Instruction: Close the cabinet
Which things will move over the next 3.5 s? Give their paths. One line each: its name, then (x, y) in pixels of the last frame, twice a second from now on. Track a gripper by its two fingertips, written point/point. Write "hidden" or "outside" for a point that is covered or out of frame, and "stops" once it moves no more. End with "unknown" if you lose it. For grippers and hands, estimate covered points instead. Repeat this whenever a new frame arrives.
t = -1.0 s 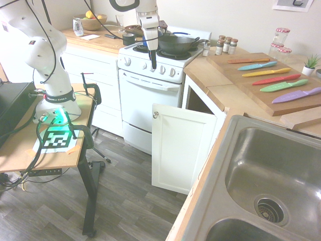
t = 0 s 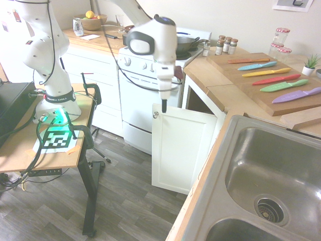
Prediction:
white cabinet door: (180, 150) (180, 150) (180, 150) (180, 150) (180, 150) (180, 150) (182, 149) (188, 144)
gripper: (163, 108)/(163, 98) (170, 120)/(169, 109) (170, 126)/(168, 116) (170, 126)/(168, 115) (171, 124)/(169, 114) (171, 118)/(171, 115) (172, 118)/(172, 118) (177, 101)/(177, 101)

